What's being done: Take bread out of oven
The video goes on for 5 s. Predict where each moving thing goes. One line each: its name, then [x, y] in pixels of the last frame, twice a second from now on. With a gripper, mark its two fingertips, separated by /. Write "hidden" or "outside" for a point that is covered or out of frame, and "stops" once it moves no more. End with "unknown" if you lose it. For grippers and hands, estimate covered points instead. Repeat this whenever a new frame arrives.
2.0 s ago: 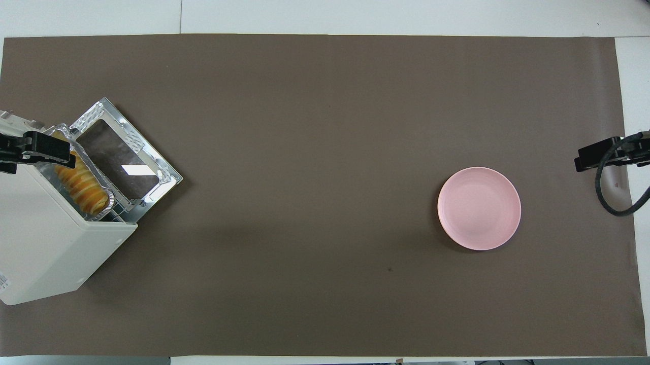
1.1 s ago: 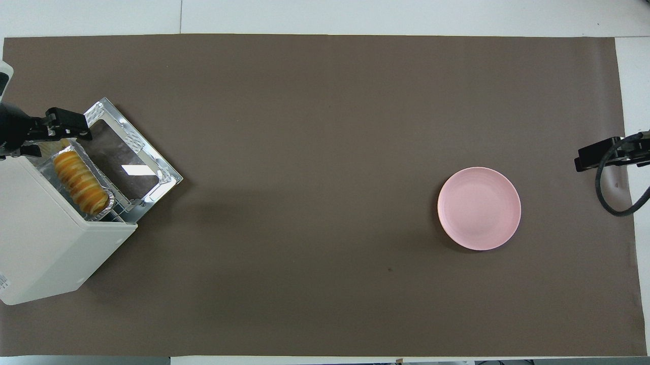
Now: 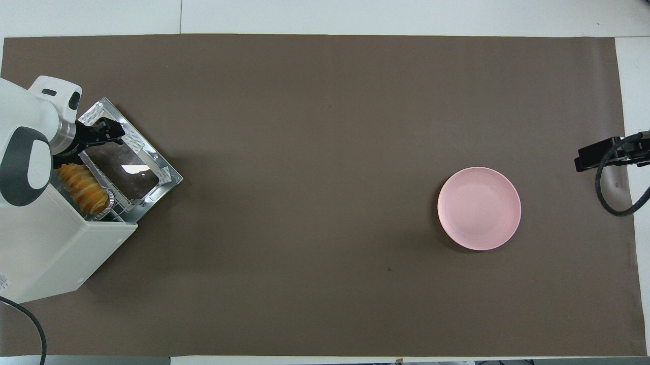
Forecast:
golden ridged bread: [80, 182] [81, 182] [90, 177] [129, 149] [257, 171] [303, 190] [303, 190] [303, 190] [303, 190] [302, 189] [310, 182]
aluminium foil tray: [74, 176] [75, 176] [83, 175] [119, 150] [247, 165] [294, 184] [294, 184] [294, 184] [294, 184] [293, 184] [303, 177]
robot's left gripper: [116, 139]/[78, 158] [118, 142]/[86, 161] [103, 151]/[96, 156] [132, 125]/[132, 126] [273, 149]/[273, 149] [319, 175]/[318, 175] [324, 158]/[298, 158] [193, 117]/[147, 130] [115, 148]/[64, 159] [96, 162]/[44, 172] [96, 163]/[43, 171]
robot's right gripper: [637, 160]/[580, 165] [638, 160]/[581, 165] [640, 165]/[583, 169] [639, 165]/[582, 170] [640, 165]/[583, 170] [634, 165]/[577, 170] [593, 159]/[537, 162] [439, 164]/[393, 160] [342, 175]/[304, 166] [341, 168]/[307, 160] [328, 166]/[318, 164]

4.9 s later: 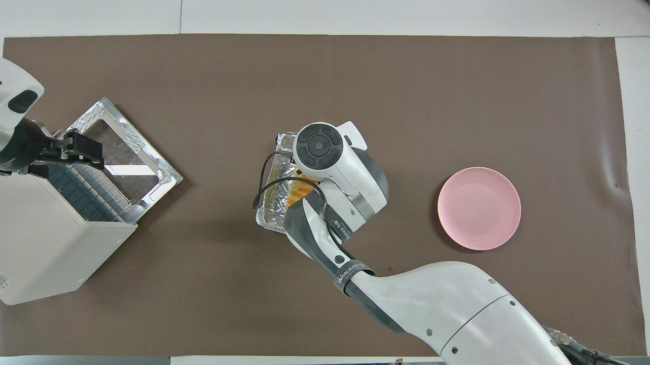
golden ridged bread: [301, 189] [337, 162] [449, 127] [474, 126] [474, 126] [474, 126] hidden hidden [496, 182] [486, 212] [479, 230]
aluminium foil tray: [292, 184] [331, 157] [449, 120] [475, 119] stops
pink plate: [479, 208] [479, 208] [479, 208] [479, 208] [479, 208] [479, 208] [479, 208] [479, 208] [480, 210] [480, 218] [480, 223]
robot's left gripper: [97, 162]/[45, 171] [82, 167]/[25, 174] stops
robot's right gripper: [331, 168]/[315, 164] [354, 142]/[354, 142] [472, 92]/[472, 92] [485, 93]/[484, 93] [500, 91]/[479, 93] [484, 94]/[454, 97] [474, 104]/[456, 106] [483, 106]/[480, 106] [496, 161]/[492, 161] [478, 210]/[475, 210] [502, 201]/[476, 203]

